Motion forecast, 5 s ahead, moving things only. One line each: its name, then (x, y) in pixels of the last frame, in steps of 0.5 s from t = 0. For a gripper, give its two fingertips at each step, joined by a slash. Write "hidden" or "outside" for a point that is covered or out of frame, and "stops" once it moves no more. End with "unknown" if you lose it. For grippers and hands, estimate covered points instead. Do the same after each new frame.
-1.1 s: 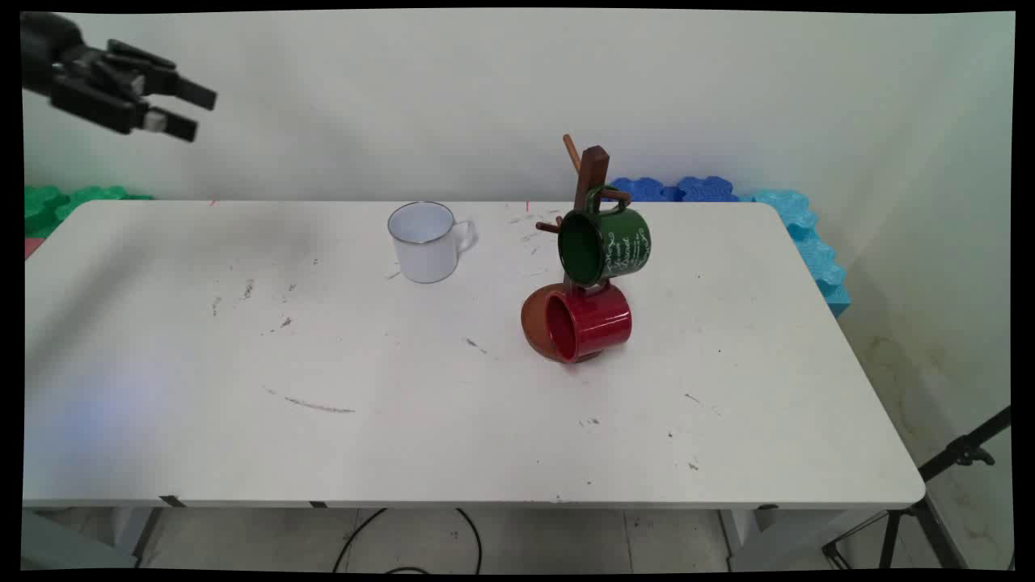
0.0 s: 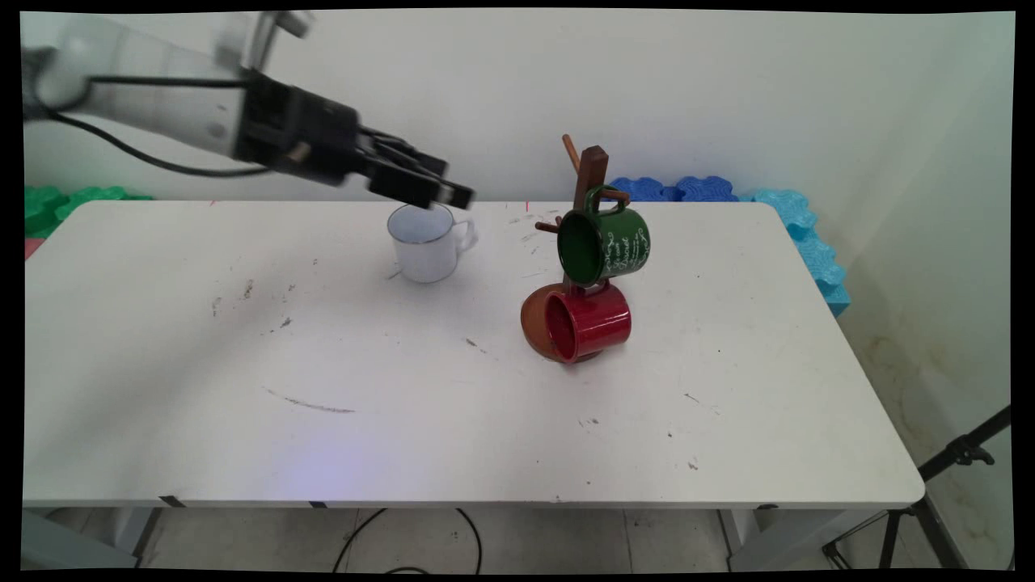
green mug: (605, 241) (605, 241) (605, 241) (605, 241) (605, 241) (611, 239) (620, 237) (632, 238) (637, 251) (606, 270) (544, 272)
robot gripper: (471, 199)/(446, 170) (544, 230)/(509, 199) (593, 257)/(554, 222) (631, 274)/(589, 237) (648, 277)/(605, 240) (646, 271)/(623, 249) (646, 265)/(639, 255) (657, 266)/(650, 257) (660, 282)/(654, 273) (622, 303)/(619, 294) (553, 309)/(552, 300)

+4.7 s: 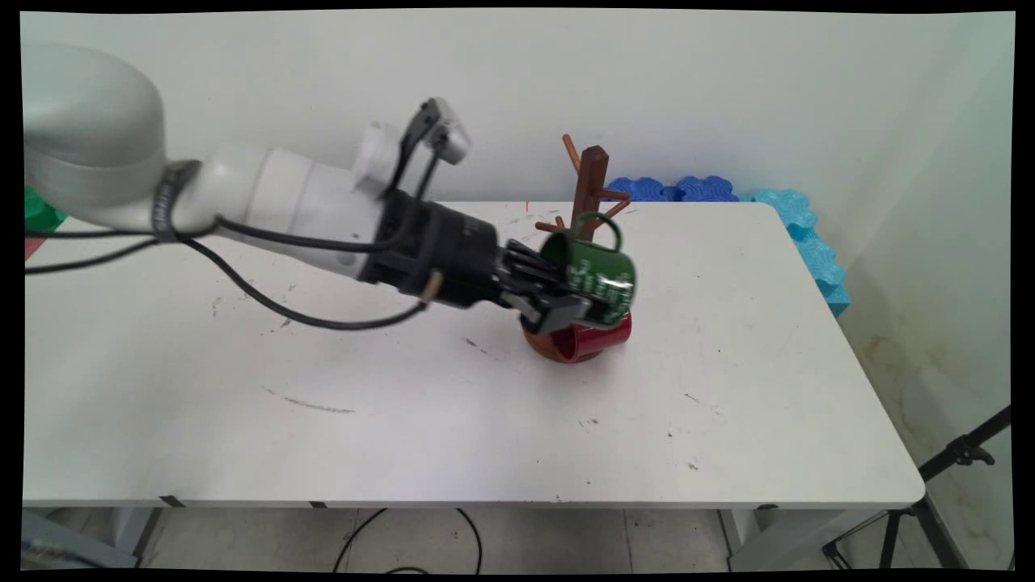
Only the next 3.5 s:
green mug: (589, 276) (522, 270) (456, 266) (401, 264) (387, 265) (389, 277) (397, 289) (399, 296)
robot gripper: (602, 310)/(600, 301) (529, 309)/(529, 299) (457, 303)/(459, 294) (395, 297)/(397, 289) (377, 295)/(380, 287) (378, 305)/(381, 297) (387, 315)/(390, 306) (388, 322)/(393, 312)

